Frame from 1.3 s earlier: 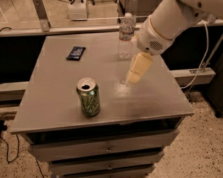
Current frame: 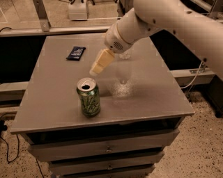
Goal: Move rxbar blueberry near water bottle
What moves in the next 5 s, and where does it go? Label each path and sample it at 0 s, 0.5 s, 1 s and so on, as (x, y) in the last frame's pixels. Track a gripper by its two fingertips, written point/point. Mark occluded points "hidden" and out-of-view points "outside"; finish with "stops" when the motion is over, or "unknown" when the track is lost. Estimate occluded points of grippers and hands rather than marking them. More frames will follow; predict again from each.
dark blue rxbar blueberry: (76, 54) (76, 54) (76, 54) (76, 54) (75, 54) (72, 54) (69, 52) stops
robot gripper: (92, 74)/(103, 38) (81, 70)/(95, 40) (69, 67)/(87, 43) (65, 66)/(84, 46) (64, 63)/(81, 48) (68, 58)/(78, 50) (72, 52)/(75, 50) (71, 48)/(74, 46) (70, 47)/(73, 46) (68, 50)/(74, 45) (61, 56)/(77, 42)

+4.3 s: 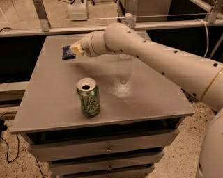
dark blue rxbar blueberry: (69, 52) (69, 52) (69, 52) (69, 52) (69, 52) (69, 52) (66, 53) (66, 49) (64, 56) stops
robot gripper: (70, 48)/(73, 46) (63, 54)/(76, 43) (58, 57)/(76, 43) (54, 60)/(74, 43) (53, 60)/(73, 44) (53, 60)/(73, 45) (59, 54)/(66, 50) (60, 45)/(63, 44) (60, 44)/(63, 42) (64, 48)/(67, 46) (68, 50)/(70, 48)

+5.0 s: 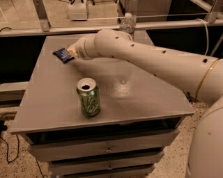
dark blue rxbar blueberry: (64, 56) (64, 56) (64, 56) (64, 56) (64, 56) (63, 56) (59, 57) (66, 57) (80, 55) (93, 55) (103, 56)
robot gripper: (68, 50)/(70, 48) (61, 54)/(70, 48) (55, 61)/(71, 47) (51, 65)/(71, 46) (53, 63)/(70, 48) (54, 61)/(67, 50) (56, 57)/(59, 55) (63, 56)/(66, 54) (76, 55)/(79, 53) (88, 55)/(91, 52) (98, 55)/(102, 53)

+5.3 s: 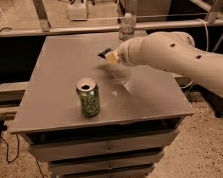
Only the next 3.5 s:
dark blue rxbar blueberry: (110, 56) (118, 61) (123, 65) (127, 68) (129, 68) (129, 69) stops
robot gripper: (106, 56)/(109, 54) (113, 60)/(116, 58) (119, 64)/(122, 62) (123, 67)/(126, 65) (125, 67)/(128, 64) (119, 69)/(137, 58) (117, 69)/(142, 55) (119, 57)/(148, 45)

